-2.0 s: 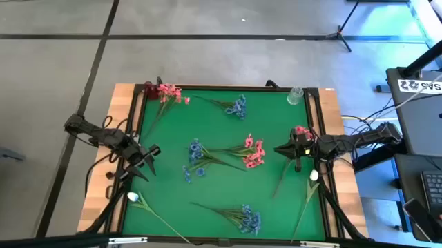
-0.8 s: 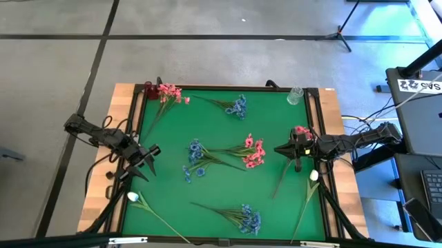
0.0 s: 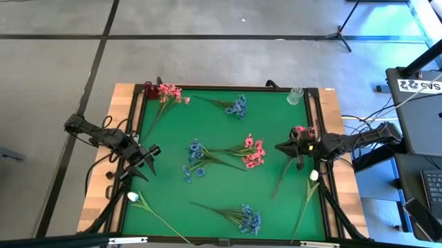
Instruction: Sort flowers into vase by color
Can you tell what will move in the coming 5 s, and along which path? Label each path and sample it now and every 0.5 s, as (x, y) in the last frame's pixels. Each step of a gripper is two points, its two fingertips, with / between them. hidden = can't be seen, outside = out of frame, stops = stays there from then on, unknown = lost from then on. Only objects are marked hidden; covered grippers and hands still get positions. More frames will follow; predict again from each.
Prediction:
pink flower bunch: (294, 149) (294, 149) (294, 149) (294, 149) (291, 149) (278, 145) (298, 107) (319, 68) (330, 44) (323, 36) (315, 37)
robot's left gripper: (154, 176)/(148, 181) (154, 176)/(148, 181) (154, 176)/(148, 181) (154, 176)/(148, 181) (155, 164)/(150, 171) (133, 155)/(127, 162) (124, 158)/(115, 162) (128, 151)/(121, 157) (153, 110)/(153, 115) stops
robot's right gripper: (275, 146)/(275, 146) (272, 135)/(272, 135) (265, 158)/(272, 160) (285, 152)/(297, 157) (285, 144)/(292, 148) (275, 143)/(276, 143) (269, 113)/(269, 113) (317, 66)/(317, 66) (323, 45)/(323, 45) (315, 41)/(316, 41) (308, 46)/(308, 46)

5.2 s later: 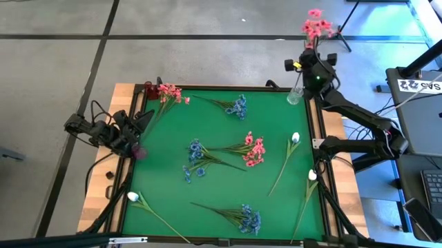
pink flower bunch: (314, 39) (315, 41) (316, 44) (314, 47) (309, 56) (303, 61) (295, 60) stops
robot's left gripper: (155, 111)/(153, 114) (155, 111)/(153, 114) (155, 111)/(153, 114) (155, 111)/(153, 114) (155, 112)/(153, 114) (162, 114)/(161, 116) (167, 113)/(169, 117) (178, 111)/(183, 114) (164, 103)/(170, 105) (157, 106)/(162, 107) (165, 108)/(169, 109)
robot's right gripper: (309, 45)/(309, 45) (309, 47)/(309, 47) (309, 50)/(309, 50) (309, 50)/(309, 50) (304, 61)/(304, 61) (299, 73)/(306, 72) (297, 83)/(309, 82) (299, 75)/(310, 71) (291, 83)/(300, 76) (287, 86)/(295, 79) (290, 80)/(299, 74)

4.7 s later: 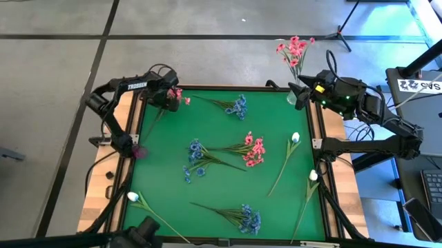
pink flower bunch: (167, 103) (177, 102) (200, 85) (216, 85) (220, 93) (221, 101) (229, 99) (262, 81) (301, 60) (324, 48) (313, 56)
robot's left gripper: (158, 108)/(164, 110) (173, 107)/(174, 108) (197, 95)/(197, 95) (218, 92)/(218, 92) (222, 105)/(222, 105) (223, 114)/(223, 115) (206, 120)/(206, 126) (192, 116)/(193, 121) (201, 109)/(203, 112) stops
robot's right gripper: (289, 83)/(298, 77) (290, 79)/(299, 73) (285, 78)/(292, 69) (243, 103)/(246, 93) (224, 118)/(225, 108) (217, 121)/(218, 116) (224, 121)/(224, 120) (288, 76)/(288, 76) (313, 59)/(314, 59) (317, 57)/(317, 57) (311, 63)/(312, 63)

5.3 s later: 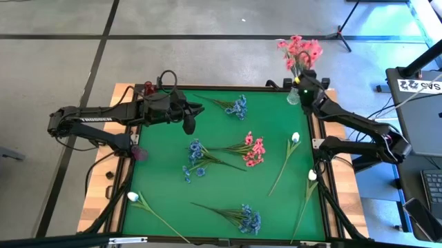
pink flower bunch: (305, 61) (298, 65) (297, 68) (295, 68) (291, 63) (293, 65) (299, 74) (304, 78) (309, 80) stops
robot's left gripper: (202, 106)/(204, 109) (199, 105)/(201, 108) (188, 101)/(189, 104) (186, 105)/(187, 109) (186, 106)/(187, 109) (186, 106)/(187, 109) (186, 105)/(187, 108) (187, 109)/(188, 112) stops
robot's right gripper: (302, 72)/(304, 72) (296, 73)/(307, 73) (294, 88)/(307, 85) (287, 72)/(299, 69) (276, 62)/(287, 60) (280, 60)/(288, 56) (294, 63)/(305, 60) (288, 69)/(300, 70) (293, 69)/(305, 70) (298, 74)/(310, 76) (308, 72)/(319, 75)

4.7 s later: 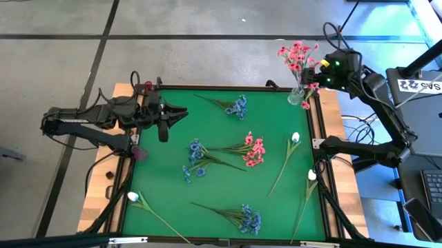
pink flower bunch: (246, 149) (246, 149) (246, 149) (246, 149) (246, 149) (247, 132) (233, 89) (225, 72) (224, 76) (229, 81) (237, 88)
robot's left gripper: (187, 110)/(187, 113) (186, 110)/(187, 113) (199, 129)/(199, 133) (218, 143)/(219, 149) (220, 146)/(221, 153) (222, 144)/(223, 144) (216, 102)/(216, 102) (212, 100)/(212, 100) (218, 108)/(218, 108) (212, 112)/(212, 112) (222, 118)/(222, 118)
robot's right gripper: (301, 74)/(313, 76) (315, 67)/(325, 70) (301, 77)/(302, 72) (270, 99)/(267, 90) (266, 116)/(262, 106) (266, 119)/(262, 108) (269, 110)/(264, 96) (227, 106)/(225, 91) (214, 105)/(215, 94) (222, 108)/(223, 97) (215, 114)/(215, 103)

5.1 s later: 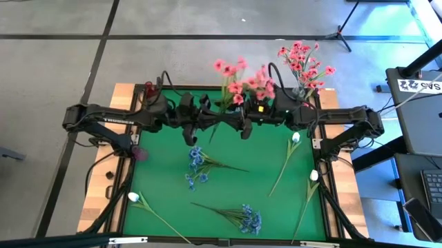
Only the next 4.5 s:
pink flower bunch: (238, 89) (281, 66) (323, 43) (334, 39) (346, 35) (344, 40) (333, 52) (330, 54) stops
robot's left gripper: (223, 118)/(223, 118) (220, 122)/(219, 126) (188, 112)/(187, 118) (189, 109)/(189, 114) (191, 108)/(191, 113) (191, 106)/(191, 111) (191, 106)/(191, 111) stops
robot's right gripper: (215, 113)/(215, 102) (217, 107)/(217, 106) (293, 58)/(293, 57) (356, 27)/(357, 27) (339, 37)/(339, 37) (329, 50)/(329, 50) (318, 61)/(318, 61) stops

